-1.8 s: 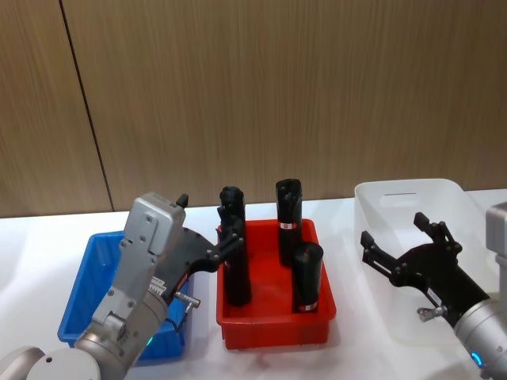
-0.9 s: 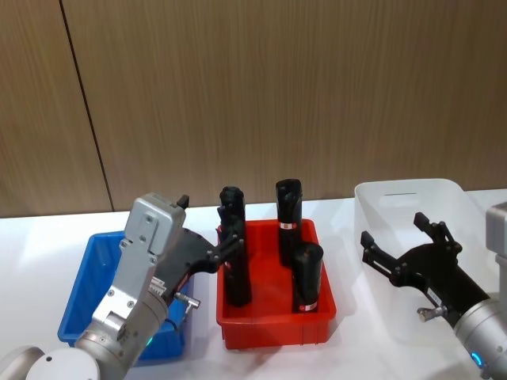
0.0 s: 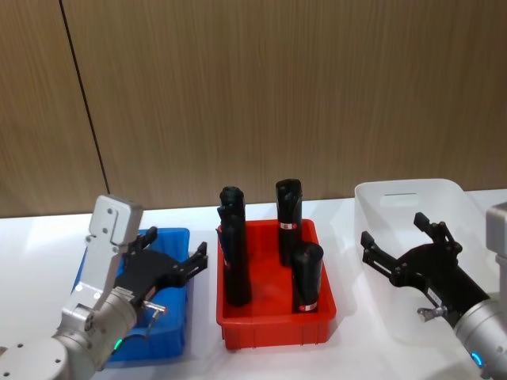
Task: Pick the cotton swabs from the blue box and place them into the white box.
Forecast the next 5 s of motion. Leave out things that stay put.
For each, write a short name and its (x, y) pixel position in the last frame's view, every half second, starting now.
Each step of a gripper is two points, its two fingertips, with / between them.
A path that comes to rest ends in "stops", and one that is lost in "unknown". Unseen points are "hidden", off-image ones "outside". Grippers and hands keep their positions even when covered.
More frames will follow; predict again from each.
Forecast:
cotton swab jar with blue lid: hidden (131, 302) (131, 302) (131, 302) (131, 302) (131, 302) (131, 302) (133, 301) (144, 290) (162, 272) (179, 254)
robot's left gripper: (152, 235)/(200, 250) (124, 256)/(172, 264) (110, 278)/(158, 280) (104, 292)/(151, 292) (95, 296)/(143, 296) (95, 295)/(142, 297) (110, 293)/(154, 297) (119, 295)/(150, 299) (120, 281)/(149, 285) (133, 254)/(162, 261) (161, 238)/(188, 250)

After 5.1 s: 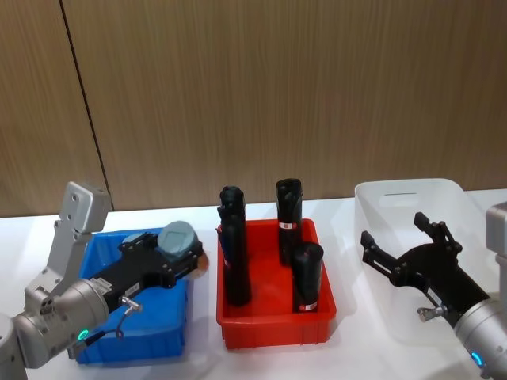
cotton swab jar with blue lid: (183, 250) (217, 257) (247, 272) (251, 281) stops
robot's left gripper: (169, 236)/(196, 250) (204, 236)/(227, 255) (238, 250)/(256, 275) (246, 260)/(261, 287) (244, 259)/(258, 286) stops
robot's right gripper: (364, 234)/(415, 215) (364, 234)/(415, 215) (364, 234)/(415, 215) (364, 234)/(415, 215) (362, 234)/(413, 215) (343, 253)/(390, 225) (317, 282)/(355, 244) (294, 304)/(324, 261) (279, 307)/(307, 263) (264, 307)/(290, 263) (249, 311)/(275, 266)

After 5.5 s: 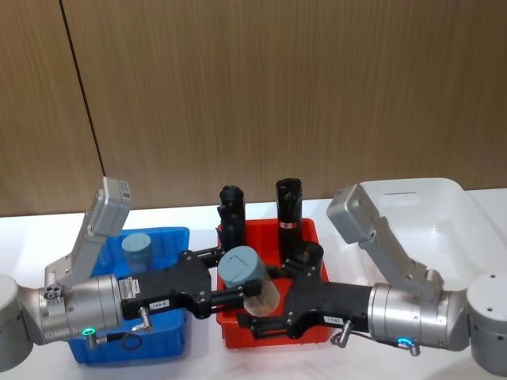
cotton swab jar with blue lid: (249, 281) (249, 281) (247, 281) (246, 281) (264, 272) (307, 248) (358, 225) (404, 212) (427, 237) (438, 272) (447, 273)
robot's left gripper: (242, 258)/(257, 285) (242, 258)/(257, 285) (243, 259)/(257, 286) (240, 255)/(258, 289) (238, 252)/(259, 293) (238, 253)/(259, 293) (238, 253)/(259, 293) (238, 252)/(259, 293) (238, 253)/(259, 293) (238, 252)/(259, 293) (237, 249)/(262, 288)
robot's right gripper: (237, 316)/(263, 270) (234, 317)/(259, 271) (237, 308)/(254, 278) (236, 309)/(253, 279) (248, 302)/(265, 273) (289, 276)/(308, 251) (349, 240)/(370, 220) (391, 227)/(415, 211) (410, 231)/(437, 217) (411, 235)/(449, 216) (397, 238)/(436, 217)

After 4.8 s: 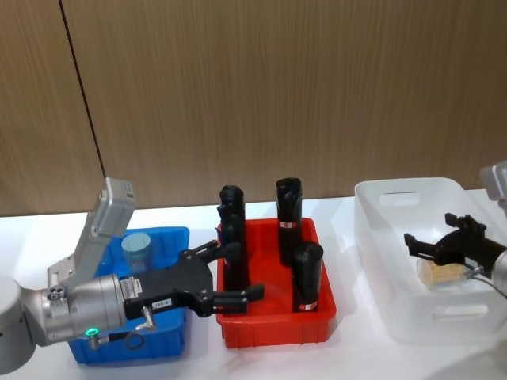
robot's left gripper: (238, 251)/(260, 291) (234, 243)/(264, 281) (227, 234)/(263, 269) (217, 224)/(258, 256) (204, 214)/(249, 242) (188, 205)/(238, 229) (183, 202)/(234, 226) stops
robot's right gripper: (406, 236)/(444, 216) (384, 239)/(425, 218) (369, 238)/(415, 218) (364, 234)/(415, 216) (364, 234)/(415, 215) (364, 234)/(415, 215) (364, 234)/(415, 215) (357, 244)/(405, 224) (341, 262)/(384, 240) (326, 270)/(366, 247) (308, 274)/(346, 251)

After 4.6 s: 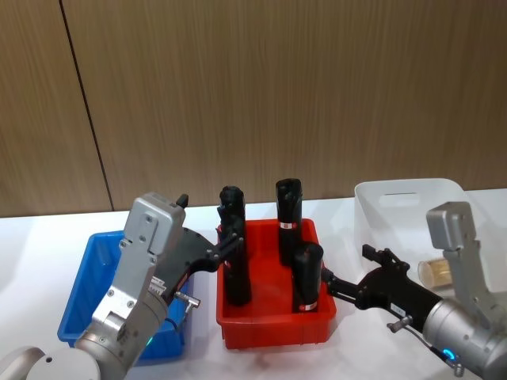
black garbage bag roll: (307, 278) (307, 278) (307, 278) (307, 278) (306, 274) (313, 252) (347, 206) (401, 173) (425, 174) (422, 191) (419, 208)
robot's right gripper: (323, 270)/(362, 248) (304, 275)/(342, 251) (286, 274)/(323, 250) (281, 266)/(313, 245) (287, 256)/(308, 243) (292, 224)/(313, 212) (333, 170)/(356, 159) (399, 134)/(424, 124) (417, 140)/(442, 132) (407, 160)/(430, 152) (399, 172)/(438, 159)

